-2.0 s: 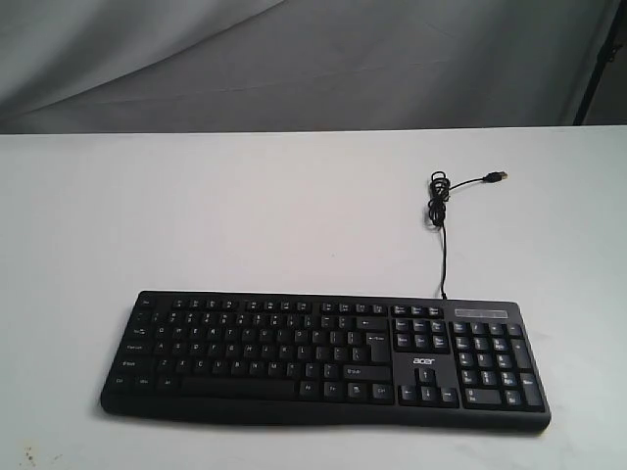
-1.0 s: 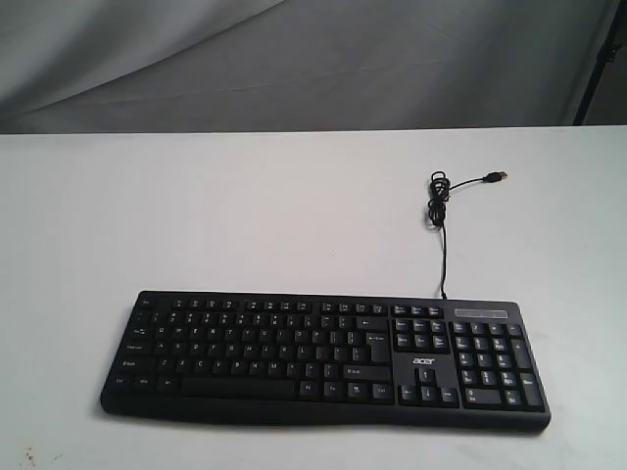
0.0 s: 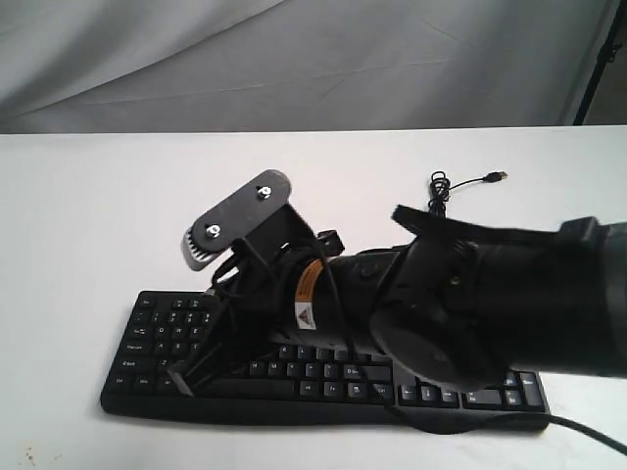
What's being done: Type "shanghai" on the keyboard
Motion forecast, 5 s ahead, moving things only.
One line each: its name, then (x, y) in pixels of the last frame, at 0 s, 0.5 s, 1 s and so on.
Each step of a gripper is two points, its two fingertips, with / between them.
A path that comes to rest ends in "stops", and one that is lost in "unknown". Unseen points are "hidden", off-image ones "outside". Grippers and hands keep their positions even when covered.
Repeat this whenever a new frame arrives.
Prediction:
robot's right gripper: (213, 295)/(213, 295) (176, 312)/(176, 312) (161, 322)/(161, 322) (170, 346)/(170, 346) (168, 345)/(168, 345) (172, 344)/(172, 344) (240, 334)/(240, 334) (248, 327)/(248, 327) (246, 336)/(246, 336) stops

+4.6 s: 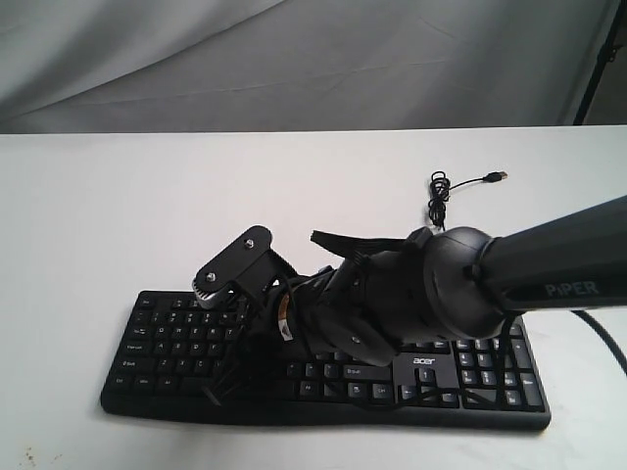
robot's right gripper: (246, 337)/(246, 337) (247, 342)/(247, 342) (248, 343)/(248, 343) (249, 344)/(249, 344) (250, 338)/(250, 338) (222, 324)/(222, 324) (143, 333)/(143, 333) (155, 337)/(155, 337) (157, 339)/(157, 339) (158, 335)/(158, 335) (243, 343)/(243, 343)

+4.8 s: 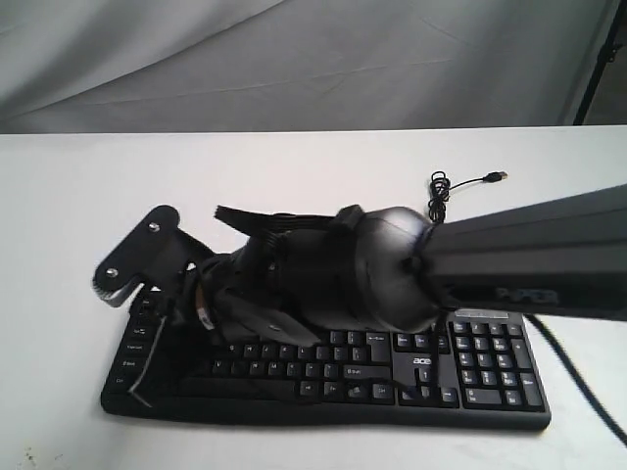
robot's right gripper: (179, 322)/(179, 322) (250, 351)/(250, 351) (251, 358)/(251, 358) (244, 348)/(244, 348) (225, 338)/(225, 338) (228, 344)/(228, 344) (229, 346)/(229, 346) (228, 346)/(228, 346) (226, 331)/(226, 331) (248, 334)/(248, 334) (244, 338)/(244, 338)

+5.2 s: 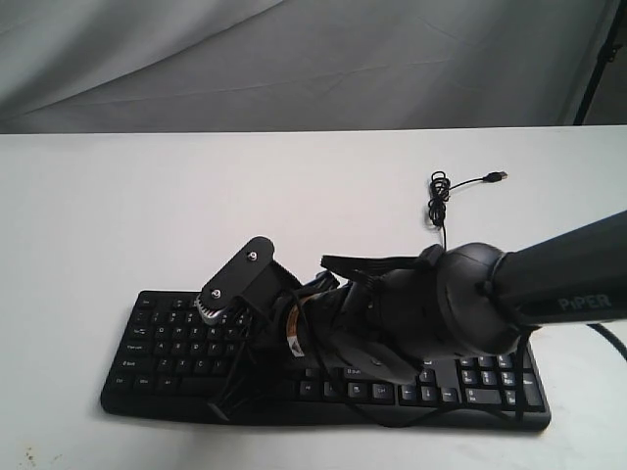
robot's right gripper: (243, 343)/(243, 343) (243, 341)/(243, 341) (157, 316)/(157, 316) (153, 333)/(153, 333) (155, 343)/(155, 343) (251, 316)/(251, 316) (274, 316)/(274, 316) (278, 325)/(278, 325) (281, 318)/(281, 318) (340, 365)/(340, 365) (537, 353)/(537, 353)

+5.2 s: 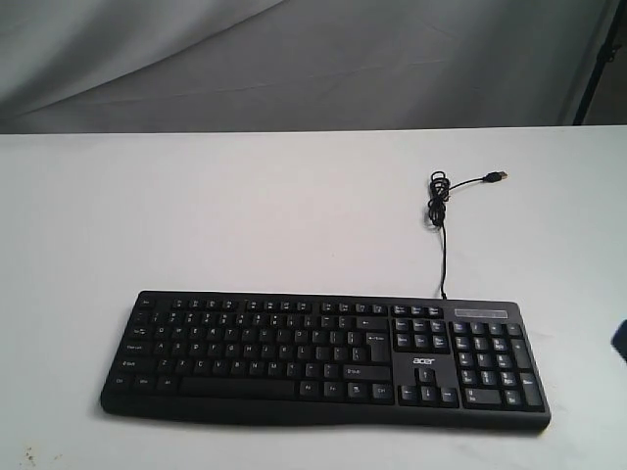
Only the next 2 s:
robot's right gripper: (621, 331)/(621, 331) outside stops

